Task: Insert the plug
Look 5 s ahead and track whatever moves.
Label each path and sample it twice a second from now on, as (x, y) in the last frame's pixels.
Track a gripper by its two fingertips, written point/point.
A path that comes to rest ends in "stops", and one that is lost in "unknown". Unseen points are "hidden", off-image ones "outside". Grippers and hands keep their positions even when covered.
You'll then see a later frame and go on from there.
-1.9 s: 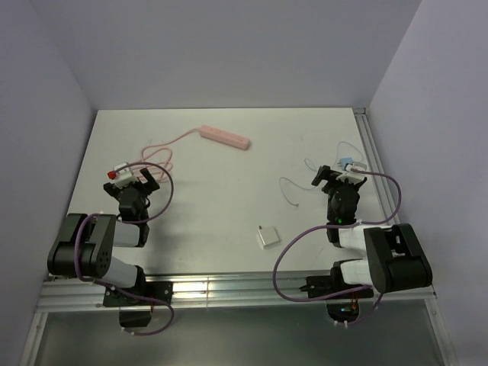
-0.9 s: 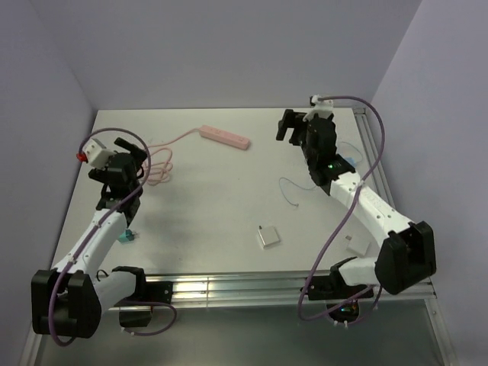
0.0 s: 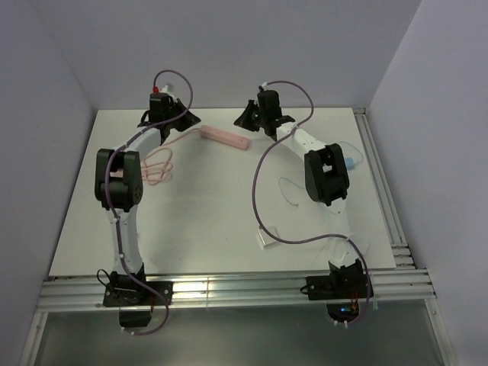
pink power strip: (225, 137) (224, 138) (224, 138) (224, 138) (224, 139) (224, 139) (224, 139) (225, 141) (226, 142) (227, 145) (230, 151)
robot's left gripper: (200, 120)/(200, 120) (209, 121)/(209, 121) (207, 135)/(207, 135) (209, 149)/(209, 149) (194, 129)/(200, 126) (192, 114)/(192, 114) (200, 119)/(200, 119) (200, 131)/(200, 131) (200, 137)/(200, 137) (200, 143)/(200, 143) (203, 153)/(203, 153)
robot's right gripper: (235, 123)/(235, 123) (230, 131)/(230, 131) (231, 140)/(231, 140) (237, 144)/(237, 144) (242, 144)/(243, 144) (245, 134)/(247, 135) (251, 137)/(252, 137) (254, 138)/(255, 138) (254, 128)/(255, 128) (248, 136)/(249, 137) (253, 147)/(253, 147)

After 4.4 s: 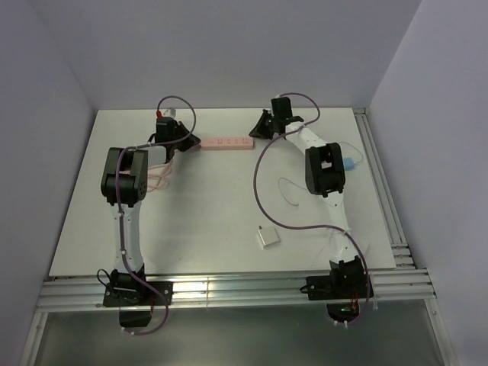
pink power strip: (226, 143) (229, 150) (232, 156) stops
white plug adapter: (268, 236) (268, 236) (268, 236) (268, 236) (268, 236) (268, 236) hidden hidden hidden (244, 185) (245, 187)
robot's left gripper: (200, 141)/(200, 141) (202, 149)/(202, 149) (203, 159)/(204, 159) (184, 156)/(201, 145) (220, 170)/(241, 169) (250, 213)/(265, 230) (270, 221)/(279, 239) (271, 227)/(278, 240) (252, 201)/(265, 207) (238, 180)/(251, 173) (237, 190)/(248, 180)
robot's right gripper: (249, 135)/(250, 135) (252, 144)/(252, 144) (253, 147)/(256, 149) (263, 128)/(280, 134) (278, 184)/(299, 189) (297, 201)/(316, 210) (298, 207)/(316, 215) (299, 209)/(317, 217) (297, 207)/(314, 214) (274, 198)/(287, 198) (246, 191)/(263, 189)

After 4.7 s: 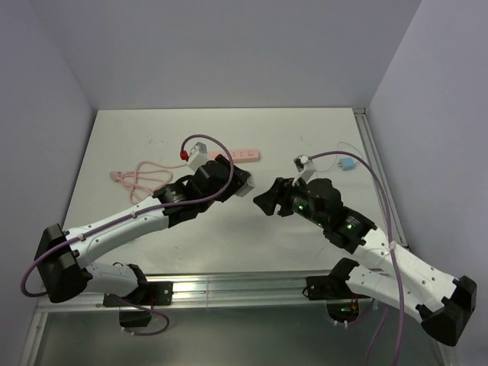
white plug adapter: (244, 185) (246, 189) (248, 193) (251, 201) (247, 212) (246, 215) (243, 213) (243, 215) (243, 228) (241, 236) (240, 202)
robot's left gripper: (236, 184)/(248, 174) (238, 190)/(248, 179) (234, 191)/(248, 174) (208, 190)/(217, 183) (232, 203)/(236, 210) (236, 208)/(238, 219) (239, 211)/(239, 219) (237, 215)/(237, 220) (238, 227)/(238, 233) (238, 234)/(237, 239) (229, 213)/(239, 223)
robot's right gripper: (254, 198)/(270, 195) (242, 190)/(257, 188) (244, 185)/(251, 185) (254, 199)/(260, 197) (250, 213)/(253, 209) (249, 216)/(252, 211) (249, 214)/(251, 209) (245, 216)/(248, 210) (249, 235)/(252, 227) (244, 242)/(245, 234) (242, 228)/(246, 222)

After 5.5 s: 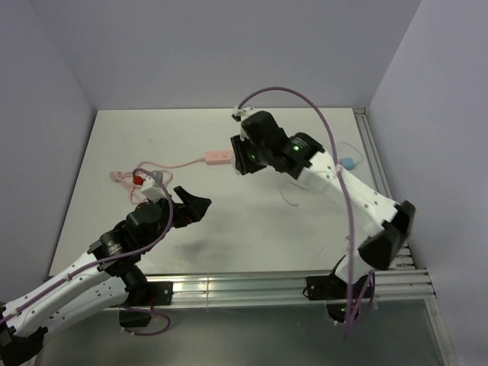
white plug adapter: (238, 164) (255, 140) (252, 149) stops
robot's right gripper: (238, 166)/(246, 162) (250, 139)/(258, 138) (248, 146)/(256, 146) (246, 149)/(254, 148) (246, 149)/(254, 148) (248, 147)/(256, 147) (248, 146)/(256, 146) (249, 145)/(257, 144) (248, 146)/(256, 145) (247, 150)/(255, 149) (247, 150)/(255, 150)

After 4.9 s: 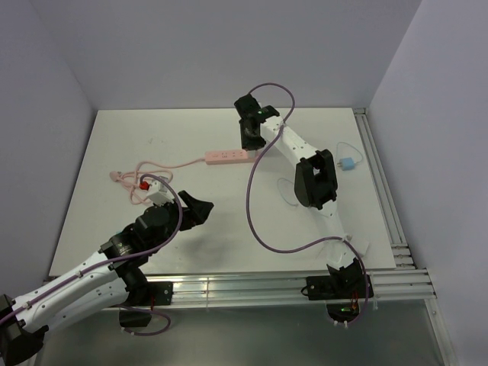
robot's left gripper: (193, 208)/(211, 203) (193, 208)/(211, 203) (192, 211)/(210, 206) (186, 213)/(206, 206) (183, 213)/(206, 203) (159, 195)/(182, 180) (127, 209)/(141, 184) (133, 212)/(147, 190) (163, 212)/(183, 195) (188, 209)/(212, 198) (192, 211)/(216, 201)
robot's right gripper: (247, 150)/(255, 149) (247, 151)/(255, 150) (247, 150)/(254, 150) (247, 150)/(254, 150) (239, 161)/(261, 160) (248, 166)/(273, 165) (238, 187)/(262, 182) (245, 193)/(270, 190) (304, 171)/(327, 186) (344, 210)/(357, 233) (354, 227)/(364, 250)

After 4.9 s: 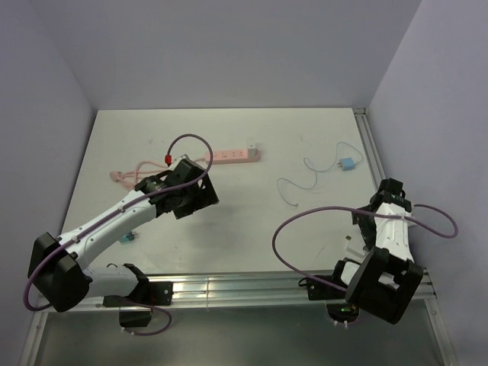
white plug adapter: (358, 246) (356, 244) (350, 235) stops
blue charger with cable: (347, 163) (347, 163) (347, 163) (347, 163) (347, 163) (348, 165) (335, 172) (303, 177) (275, 183) (263, 188) (259, 188)
robot's left gripper: (192, 211)/(216, 201) (192, 210)/(216, 200) (194, 211)/(218, 201) (198, 209)/(221, 200) (199, 210)/(222, 200) (201, 208)/(224, 199) (207, 205)/(227, 199) (227, 190)/(236, 192) (251, 204)/(262, 207) (250, 202)/(266, 203) (249, 197)/(264, 196)
robot's right gripper: (356, 225)/(365, 249) (353, 232)/(364, 252) (339, 208)/(357, 227) (344, 164)/(361, 181) (340, 158)/(354, 175) (346, 162)/(356, 176) (332, 168)/(340, 176) (293, 160)/(305, 166) (269, 175)/(278, 182) (257, 179)/(265, 187) (254, 182)/(262, 190)

